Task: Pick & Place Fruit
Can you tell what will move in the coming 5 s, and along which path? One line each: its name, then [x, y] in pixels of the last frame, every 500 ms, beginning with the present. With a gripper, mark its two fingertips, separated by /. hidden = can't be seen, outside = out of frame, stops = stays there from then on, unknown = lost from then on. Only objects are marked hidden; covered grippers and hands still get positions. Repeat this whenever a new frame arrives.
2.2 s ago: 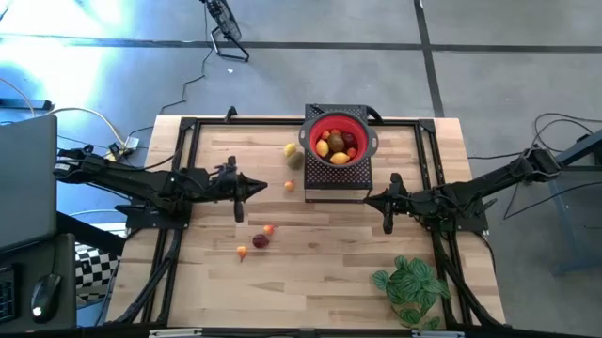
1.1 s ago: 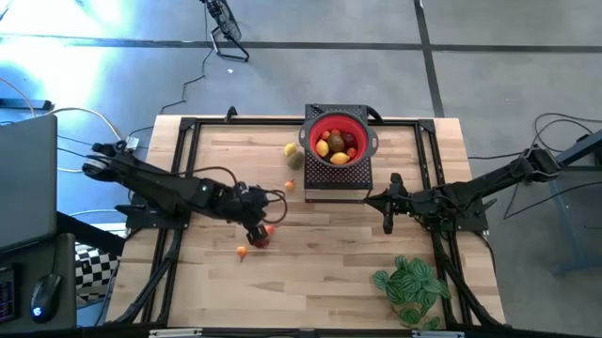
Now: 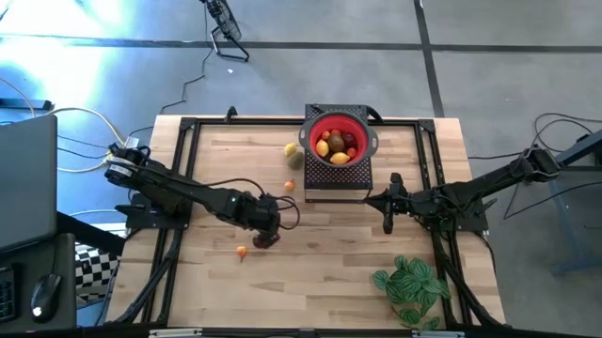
robot's left gripper: [263, 212]/[274, 229] [266, 214]/[280, 227] [262, 217]/[275, 231] [263, 221]/[275, 235] [263, 221]/[275, 236] [263, 221]/[275, 236] [263, 221]/[275, 236] [264, 223]/[273, 234] [265, 224]/[273, 233] [266, 226]/[271, 232] [272, 214]/[277, 221]

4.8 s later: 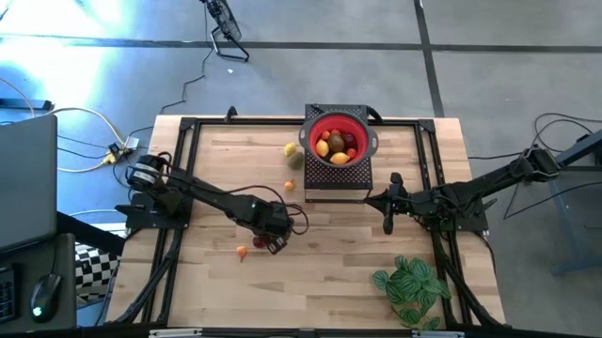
robot's left gripper: [268, 226]/[272, 233] [277, 197]/[281, 204] [318, 153]/[322, 161] [325, 125]/[329, 133] [326, 127]/[331, 134] [326, 132]/[332, 138] [329, 130]/[335, 137] [332, 119]/[342, 129] [310, 117]/[318, 131] [303, 145]/[309, 161] [315, 148]/[320, 165]

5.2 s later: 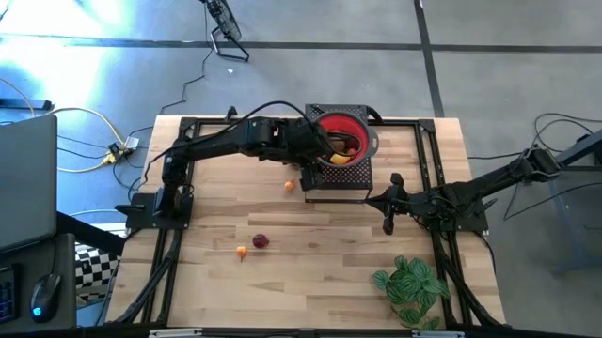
robot's left gripper: [317, 148]/[321, 164] [311, 162]/[314, 178] [300, 164]/[306, 178] [312, 169]/[318, 184] [315, 168]/[320, 183] [312, 168]/[316, 184] [286, 182]/[293, 197] [261, 191]/[268, 205] [259, 199]/[266, 212] stops

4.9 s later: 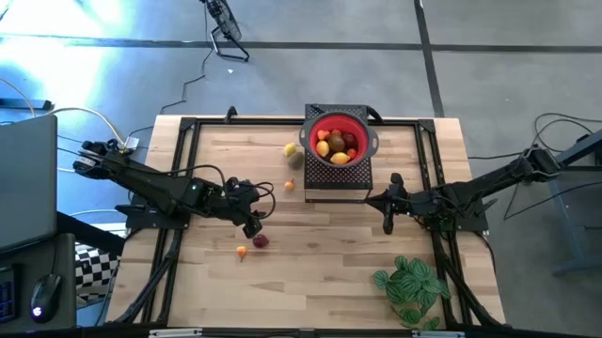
robot's left gripper: [259, 200]/[266, 212] [259, 199]/[266, 211] [262, 199]/[268, 212] [268, 200]/[271, 215] [270, 196]/[272, 211] [272, 207]/[271, 222] [264, 209]/[265, 224] [264, 213]/[264, 228] [259, 218]/[261, 232] [260, 224]/[262, 238] [264, 223]/[268, 236]

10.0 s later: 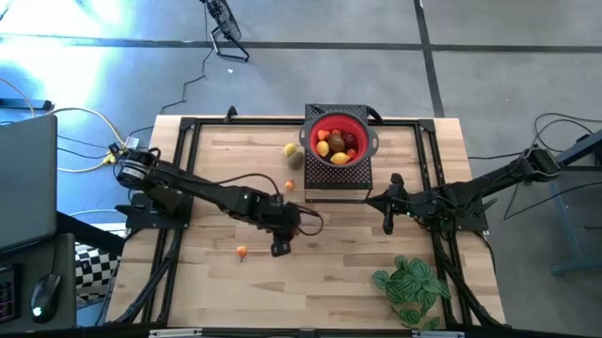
dark red plum: [291, 231] [317, 184] [330, 147] [342, 142] [345, 140] [344, 140] hidden hidden hidden hidden hidden
robot's left gripper: [291, 224]/[293, 236] [319, 179]/[322, 193] [332, 145]/[337, 157] [344, 136]/[349, 147] [351, 125]/[358, 136] [348, 124]/[355, 134] stops

